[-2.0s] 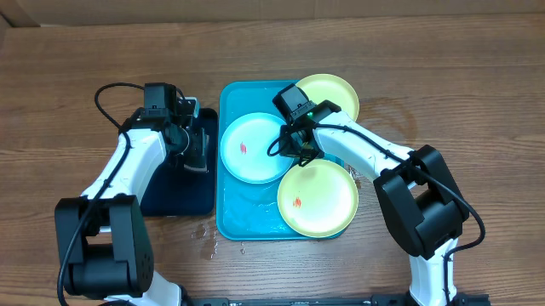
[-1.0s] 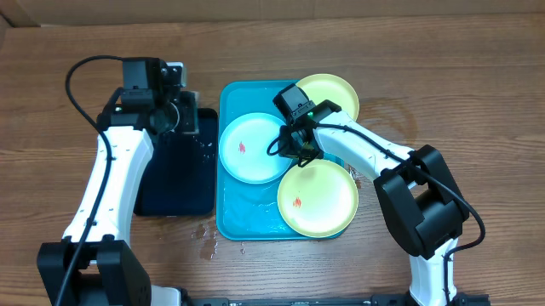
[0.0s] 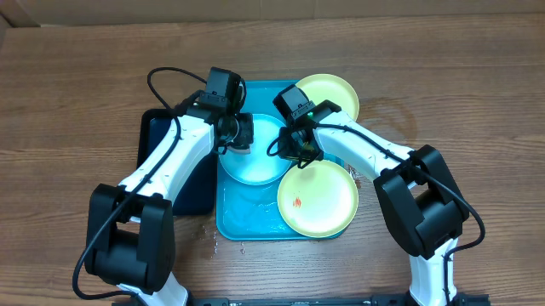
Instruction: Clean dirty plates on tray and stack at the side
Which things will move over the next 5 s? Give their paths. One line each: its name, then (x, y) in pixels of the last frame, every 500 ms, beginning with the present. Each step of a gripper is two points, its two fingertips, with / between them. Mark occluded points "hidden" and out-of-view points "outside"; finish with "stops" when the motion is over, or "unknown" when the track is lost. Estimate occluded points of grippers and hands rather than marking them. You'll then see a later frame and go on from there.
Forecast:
dark green sponge: (242, 137) (248, 142) (253, 147) (256, 148) (248, 144) (255, 150) (255, 130) (244, 150) (266, 149) (252, 150) (242, 151)
robot's left gripper: (240, 134)/(240, 134) (240, 141)/(240, 141) (241, 149)/(241, 149) (261, 145)/(261, 145) (246, 144)/(246, 144) (257, 148)/(257, 148) (256, 131)/(256, 131) (243, 149)/(243, 149) (269, 147)/(269, 147) (257, 138)/(258, 138) (243, 152)/(243, 152)

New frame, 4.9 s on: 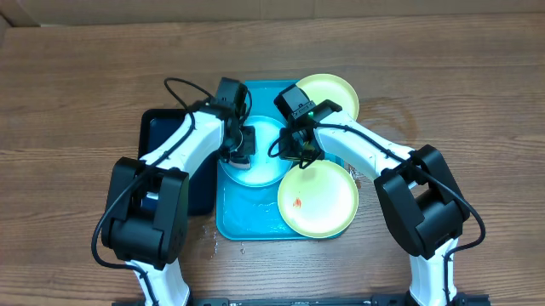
light blue plate: (256, 151) (255, 152) (255, 152) (255, 152) (255, 152) (255, 152) (255, 152) (254, 152) (247, 150) (214, 137) (180, 124)
dark green sponge: (241, 151) (255, 149) (255, 145) (249, 141) (255, 136) (201, 144) (180, 166) stops
robot's left gripper: (241, 151)/(241, 151) (266, 149)/(266, 149) (257, 139)/(258, 139) (240, 156)/(241, 155) (256, 137)/(256, 137) (191, 148)/(191, 148) (179, 164)/(179, 164) (172, 163)/(189, 159) (132, 130)/(177, 116) (126, 137)/(172, 120) (119, 156)/(167, 137)
robot's right gripper: (295, 158)/(295, 158) (295, 158)/(296, 158) (293, 158)/(296, 159) (293, 159)/(296, 159) (292, 159)/(297, 159) (291, 160)/(296, 160) (291, 160)/(296, 160) (293, 159)/(293, 159) (291, 150)/(291, 150) (284, 123)/(284, 123) (236, 118)/(236, 118)

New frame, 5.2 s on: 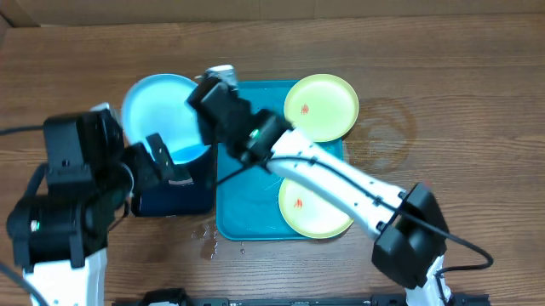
light blue plate: (167, 119) (136, 91) (109, 64) (130, 74) (158, 90) (259, 79) (399, 82) (415, 118) (407, 143) (405, 148) (405, 149)
robot's left gripper: (115, 173)/(165, 152) (116, 189)/(166, 167) (114, 189)/(164, 167) (113, 188)/(163, 166) (109, 187)/(160, 164) (119, 173)/(152, 160) (158, 147)/(181, 140) (182, 146)/(182, 146) (198, 147)/(198, 147) (211, 151)/(211, 151) (214, 151)/(216, 150)
robot's right gripper: (213, 114)/(213, 114) (176, 82)/(176, 82) (168, 55)/(168, 54) (166, 48)/(166, 48) (209, 85)/(209, 85) (307, 91)/(307, 91) (441, 105)/(441, 105) (455, 144)/(456, 144) (437, 171)/(437, 171) (427, 175)/(436, 185) (419, 170)/(436, 189)

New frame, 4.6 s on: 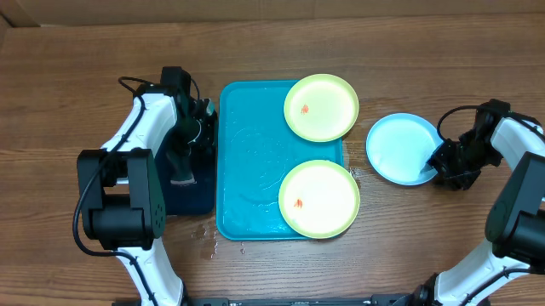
yellow plate: (318, 199) (321, 199) (322, 200) (322, 200) (318, 196) (307, 186) (286, 175) (282, 173) stops
robot's left gripper: (214, 150)/(214, 150) (212, 151)/(217, 151) (197, 128)/(215, 124) (185, 142)/(206, 138) (183, 142)/(204, 138) (182, 143)/(202, 139) (182, 143)/(202, 139) (177, 146)/(206, 140) (172, 147)/(209, 140) stops
robot's right gripper: (425, 173)/(438, 186) (420, 165)/(438, 184) (409, 170)/(430, 187) (362, 190)/(386, 195) (361, 198)/(372, 200) (348, 193)/(348, 193) (322, 179)/(324, 180) (312, 167)/(325, 169) (318, 171)/(325, 173) (301, 186)/(316, 185) (306, 184)/(321, 186)

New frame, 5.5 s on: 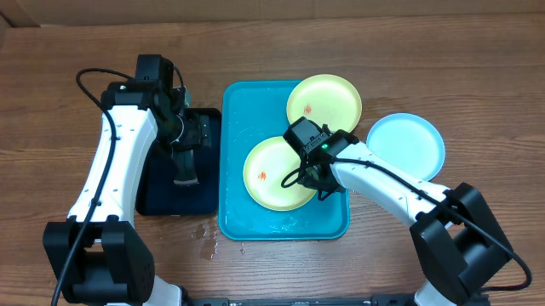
robot's left gripper: (174, 149)/(208, 142) (173, 149)/(206, 142) (169, 157)/(189, 151) (177, 164)/(192, 160) (179, 160)/(191, 157) (179, 165)/(190, 162) (181, 170)/(191, 167) (182, 168)/(182, 168) (180, 161)/(180, 161) (182, 171)/(182, 171) (179, 164)/(179, 164)

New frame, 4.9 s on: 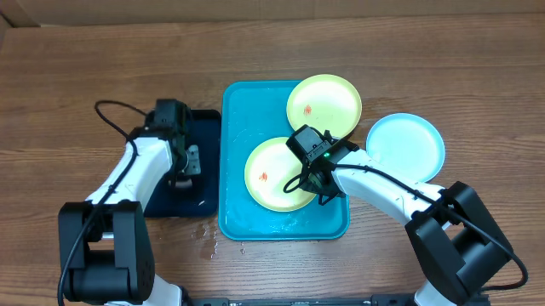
yellow plate: (284, 174) (284, 174) (273, 173) (268, 173) stops
dark green sponge: (183, 171) (183, 171) (190, 144) (236, 156) (252, 162) (250, 167) (251, 166) (255, 159) (254, 165) (270, 173) (264, 173)
robot's left gripper: (180, 169)/(180, 169) (180, 172)/(180, 172) (185, 127)/(185, 127) (242, 151)/(242, 151) (252, 163)/(253, 163) (246, 163)/(246, 163) (250, 176)/(250, 176) (277, 154)/(277, 154) (250, 170)/(250, 170) (271, 176)/(271, 176) (259, 166)/(259, 166)
robot's right gripper: (320, 185)/(323, 186) (321, 185)/(321, 185) (308, 183)/(309, 183) stops

